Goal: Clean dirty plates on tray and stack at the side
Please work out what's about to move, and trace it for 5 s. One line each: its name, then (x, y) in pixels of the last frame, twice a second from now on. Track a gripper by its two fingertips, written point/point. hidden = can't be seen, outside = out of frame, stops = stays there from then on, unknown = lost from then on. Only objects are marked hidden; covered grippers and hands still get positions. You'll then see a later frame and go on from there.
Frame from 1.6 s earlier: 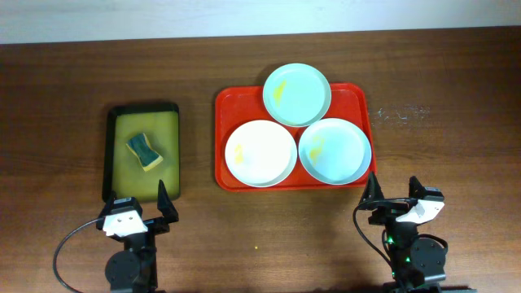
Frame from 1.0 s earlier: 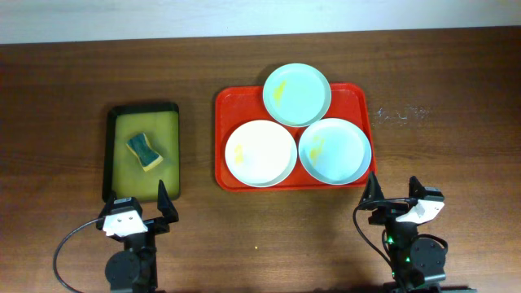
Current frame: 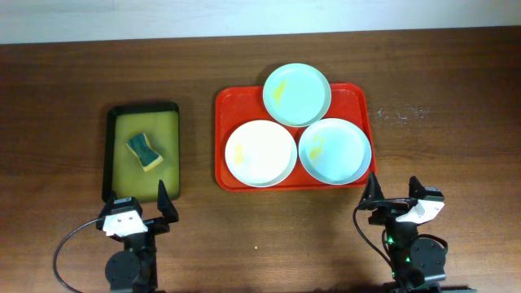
green and yellow sponge: (144, 152) (144, 152) (144, 152) (144, 152) hidden (144, 152) (144, 152) (145, 152) (146, 152) (146, 148) (176, 149)
robot's left gripper: (115, 191)/(160, 181) (115, 191)/(160, 181) (179, 179)/(218, 207) (175, 181)/(218, 217) (174, 143)/(213, 166) (137, 148)/(177, 134) (131, 155)/(160, 133) (141, 159)/(156, 147) (147, 156)/(147, 156) (136, 126)/(136, 126) (140, 131)/(140, 131)

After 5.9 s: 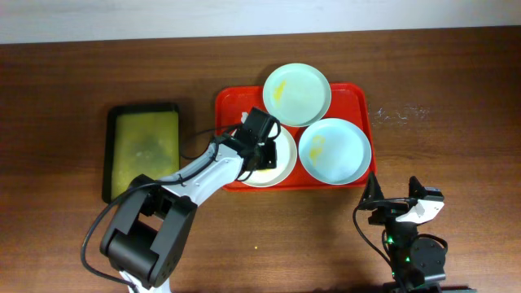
green and yellow sponge: (264, 156) (257, 149) stops
robot's left gripper: (265, 155)/(265, 155) (246, 143)/(274, 142) (199, 130)/(232, 123) (156, 148)/(195, 131) (154, 155)/(194, 138) (154, 157)/(194, 140) stops
robot's right gripper: (372, 172)/(411, 176) (372, 172)/(411, 176) (372, 172)/(411, 176) (372, 172)/(411, 176) (357, 176)/(385, 163) (363, 155)/(397, 150) (281, 146)/(310, 149) (280, 143)/(306, 143) (283, 132)/(303, 129) (280, 139)/(297, 136) (282, 147)/(300, 144)

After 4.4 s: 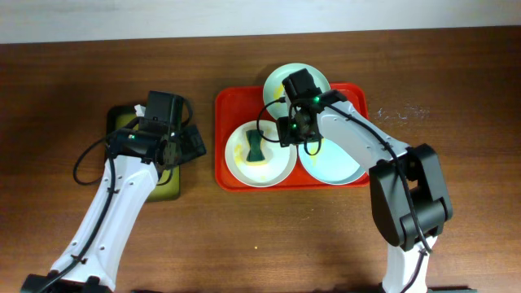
green and yellow sponge: (256, 146) (256, 146) (256, 146) (256, 146) (252, 147) (249, 148) (248, 149) (249, 149) (249, 150) (237, 152) (247, 157)
robot's left gripper: (154, 160)/(194, 144) (154, 160)/(194, 144) (154, 160)/(194, 144) (163, 160)/(199, 146) (196, 158)/(219, 152) (235, 150)/(253, 148) (243, 141)/(255, 140) (246, 142)/(256, 142) (249, 148)/(252, 148) (224, 149)/(224, 149) (255, 157)/(255, 157)
robot's right gripper: (281, 139)/(299, 136) (281, 146)/(299, 143) (280, 153)/(299, 152) (284, 155)/(296, 154) (286, 155)/(292, 154) stops

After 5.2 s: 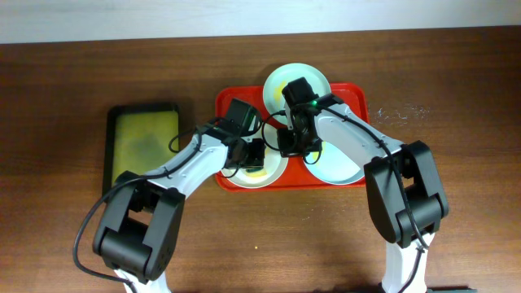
green and yellow sponge: (255, 160) (241, 158) (252, 142) (246, 142) (239, 142) (240, 145) (235, 152) (218, 157) (179, 148) (156, 151) (142, 152)
robot's left gripper: (257, 158)/(257, 158) (225, 155)/(225, 155) (250, 136)/(250, 136) (234, 138)/(234, 138) (233, 138)/(233, 138) (221, 142)/(221, 142) (240, 160)/(240, 160) (223, 158)/(223, 158) (173, 140)/(173, 140) (133, 144)/(133, 144) (135, 145)/(135, 145)
robot's right gripper: (288, 154)/(289, 154) (288, 154)/(288, 154) (287, 154)/(288, 154) (288, 154)/(288, 153) (287, 153)/(288, 153) (286, 152)/(286, 152) (285, 153)/(285, 153) (285, 153)/(285, 153) (287, 153)/(287, 153) (288, 138)/(288, 138) (277, 122)/(297, 114)

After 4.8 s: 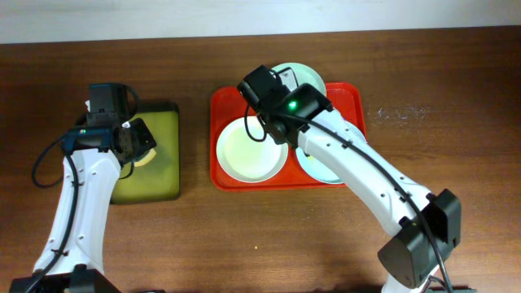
white plate: (252, 149) (252, 149) (252, 149) (250, 150) (259, 148) (262, 134) (258, 119) (287, 121) (349, 88) (391, 108) (405, 114)
robot's right gripper: (299, 117)/(299, 117) (282, 126)/(303, 122) (279, 136)/(293, 134) (281, 145)/(284, 144) (296, 139)/(296, 139) (270, 108)/(270, 108) (262, 104)/(262, 104) (312, 110)/(313, 110) (383, 103)/(384, 103) (423, 127)/(423, 127) (432, 122)/(445, 133)

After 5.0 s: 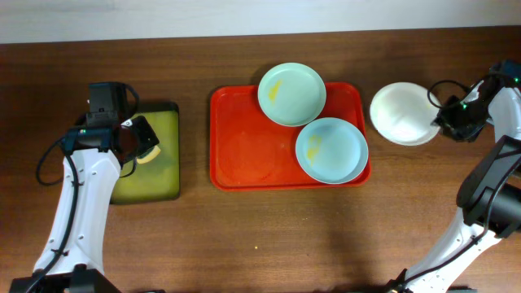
pale green plate: (292, 94) (292, 94) (292, 94) (292, 94) (292, 94) (292, 94) (292, 94) (283, 97) (258, 121) (252, 141) (252, 145)
robot's right gripper: (432, 122)/(445, 133) (390, 94)/(421, 116) (301, 111)/(338, 118) (286, 112)/(322, 117) (291, 106)/(327, 110) (295, 96)/(329, 102) (316, 91)/(342, 96) (315, 100)/(320, 100) (289, 117)/(289, 117) (285, 141)/(285, 141) (286, 144)/(286, 144)

